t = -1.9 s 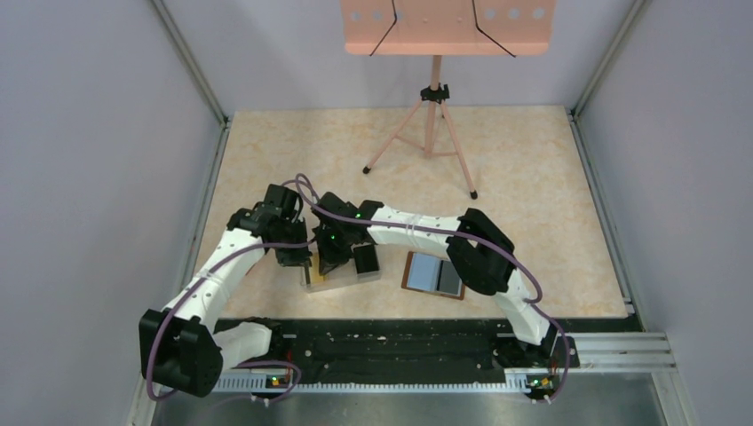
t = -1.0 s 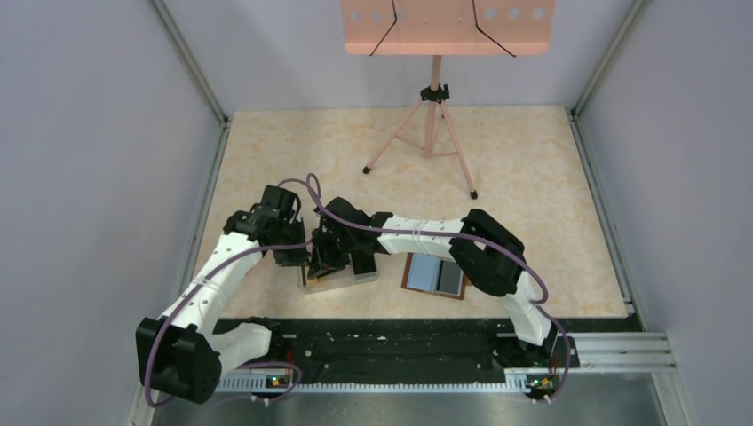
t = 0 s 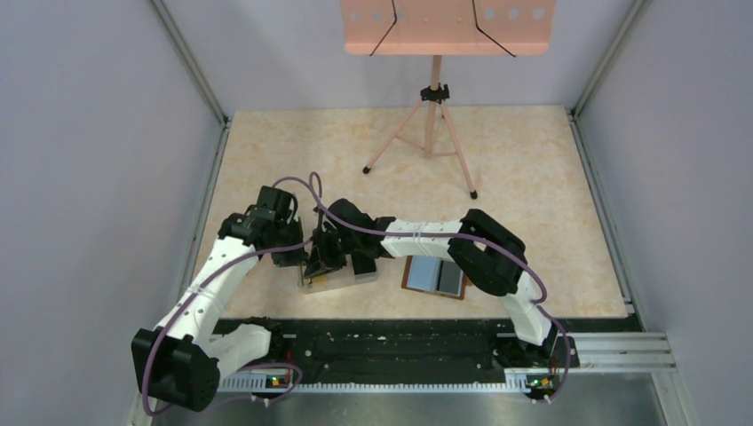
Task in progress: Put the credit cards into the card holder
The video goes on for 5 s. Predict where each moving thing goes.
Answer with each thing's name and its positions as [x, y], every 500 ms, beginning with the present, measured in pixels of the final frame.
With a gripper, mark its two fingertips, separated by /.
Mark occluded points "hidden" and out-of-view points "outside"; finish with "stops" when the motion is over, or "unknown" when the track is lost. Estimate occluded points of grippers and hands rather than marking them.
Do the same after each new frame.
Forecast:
gold card with black stripe: [314, 269] [311, 266] [338, 243] [346, 238] [348, 237] [351, 243] stops
robot's left gripper: [306, 262]/[306, 262] [296, 252]/[314, 247] [307, 248]/[330, 240] [340, 243]/[346, 240] [344, 238]/[344, 238] [347, 245]/[347, 245] stops
robot's right gripper: [305, 277]/[306, 277] [305, 267]/[305, 267] [343, 251]/[343, 251] [350, 248]/[350, 248] [351, 244]/[361, 247] [365, 236]/[370, 239] [368, 231]/[369, 233] [369, 231]/[369, 233] [363, 235]/[363, 236] [354, 239]/[354, 239] [351, 237]/[351, 237]

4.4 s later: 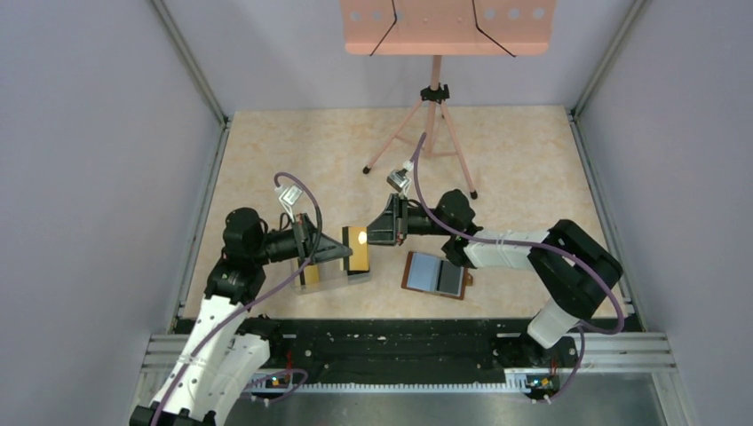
gold card with black stripe: [355, 248] [354, 246] [348, 248] [339, 254] [328, 249] [311, 231] [306, 225] [307, 227] [313, 228] [347, 240] [362, 243]
gold card with black stripe: hidden hidden hidden [350, 253] [343, 258] [325, 264] [313, 268] [309, 272] stops
robot's left gripper: [351, 250]/[351, 250] [351, 249]/[352, 248] [346, 249]/[349, 247] [332, 257]/[332, 257] [326, 255]/[326, 255] [303, 224]/[303, 224] [303, 228]/[303, 228] [304, 229]/[304, 229] [309, 230]/[309, 230] [342, 241]/[342, 241] [375, 251]/[375, 251]
robot's right gripper: [354, 239]/[354, 239] [351, 238]/[351, 238] [350, 238]/[350, 238] [348, 247]/[348, 247] [344, 244]/[344, 244] [321, 252]/[321, 252] [310, 260]/[310, 260] [304, 271]/[312, 271] [315, 263]/[336, 260] [391, 237]/[406, 240] [391, 242]/[394, 245]

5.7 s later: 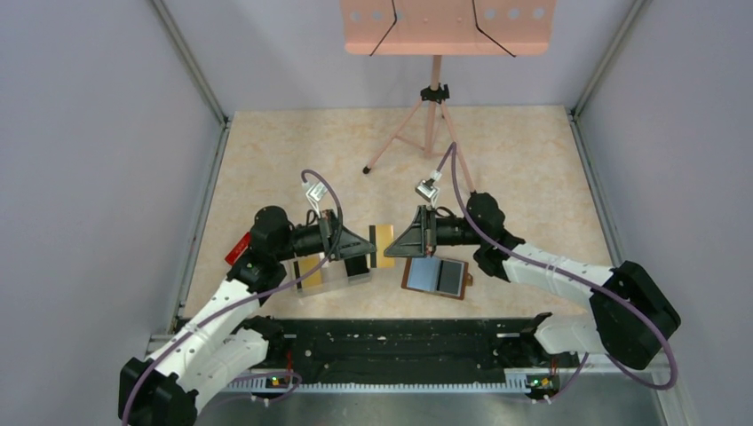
gold card with black stripe: [381, 246] [421, 255] [449, 267] [453, 278] [447, 277] [442, 275] [439, 274] [440, 270] stops
robot's left gripper: [376, 246]/[376, 246] [373, 255]/[379, 253] [396, 264]/[404, 264] [398, 273]/[399, 273] [400, 278]/[400, 278] stops
robot's right gripper: [384, 252]/[384, 252] [411, 247]/[411, 247] [454, 273]/[454, 273] [452, 283]/[452, 283] [444, 281]/[444, 281] [440, 279]/[440, 279] [438, 276]/[438, 276] [441, 272]/[441, 272] stops

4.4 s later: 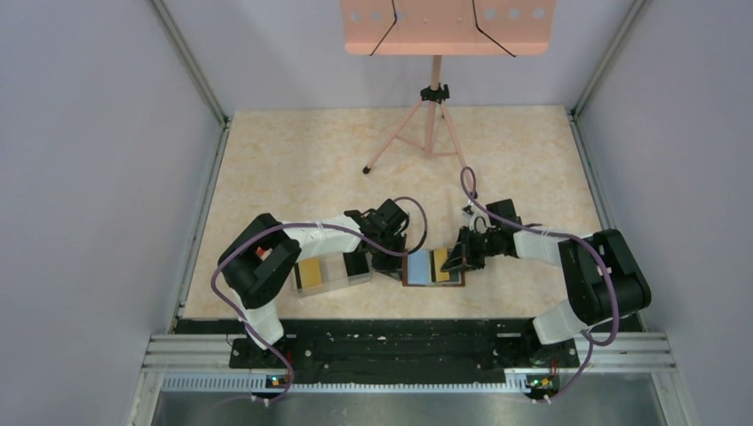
gold card with black stripe: [442, 265] [441, 265] [437, 265] [433, 266] [428, 267] [422, 270] [424, 270] [424, 269] [425, 268] stops
brown card holder: [434, 267] [433, 266] [434, 267] [436, 268] [436, 269] [430, 270] [431, 272] [430, 271] [429, 271] [423, 270] [418, 270]
robot's left gripper: [402, 278]/[402, 278] [402, 279]/[402, 279] [403, 279]/[403, 279] [403, 280]/[403, 280] [405, 278]/[405, 278] [400, 276]/[404, 276] [404, 268]/[415, 267] [407, 273]/[417, 271] [418, 270]/[418, 270] [414, 266]/[419, 265] [440, 278]/[448, 277]
robot's right gripper: [442, 269]/[442, 269] [440, 269]/[440, 269] [436, 270]/[436, 270] [421, 268]/[426, 270] [423, 266]/[438, 272] [418, 273]/[427, 275] [422, 263]/[426, 264] [431, 279]/[431, 279] [429, 278]/[429, 278] [438, 255]/[438, 255] [454, 250]/[454, 250]

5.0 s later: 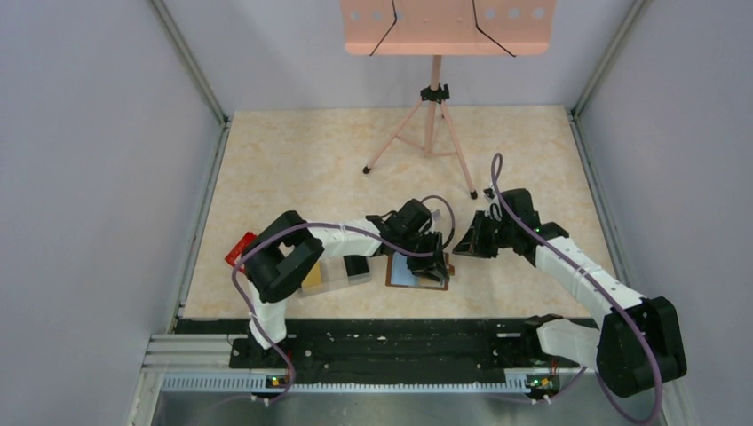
gold card with black stripe: [308, 273] [308, 273] [308, 273] [308, 273] [308, 273] [308, 273] [308, 273] [308, 273] [308, 273] [315, 270] [322, 266]
robot's left gripper: [440, 278]/[448, 277] [418, 252]/[426, 250] [338, 245]/[346, 241] [300, 263]/[306, 261] [301, 268]/[301, 268] [297, 276]/[297, 276] stops
robot's right gripper: [455, 250]/[455, 250] [444, 249]/[445, 250] [382, 246]/[384, 246] [327, 266]/[331, 266] [318, 266]/[323, 266] [318, 270]/[323, 271] [315, 274]/[321, 273] [315, 277]/[318, 276] [317, 277]/[317, 277] [327, 273]/[327, 273] [329, 267]/[329, 267]

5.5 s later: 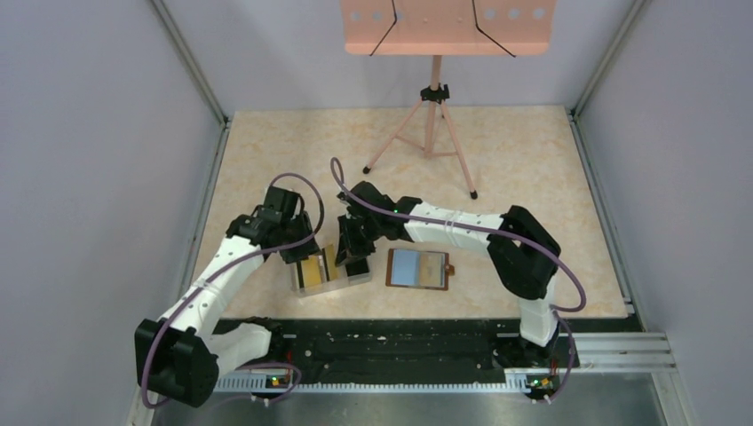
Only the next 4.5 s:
gold card with black stripe: [329, 262] [340, 256] [348, 252] [349, 251] [351, 249] [351, 247] [364, 243] [405, 245] [434, 261] [434, 267]
robot's left gripper: [307, 256]/[319, 252] [326, 257]/[340, 250] [335, 258]/[345, 250] [338, 252]/[339, 251] [341, 250]/[341, 250] [342, 249]/[342, 249] [343, 255]/[345, 251] [355, 253]/[359, 248] [400, 253]/[401, 252] [386, 268]/[386, 268]
robot's right gripper: [337, 263]/[337, 263] [355, 252]/[355, 252] [352, 252]/[352, 252] [357, 252]/[357, 252] [354, 251]/[358, 253] [355, 248]/[356, 249] [355, 248]/[355, 248] [417, 246]/[417, 246] [439, 264]/[439, 264] [432, 265]/[432, 265]

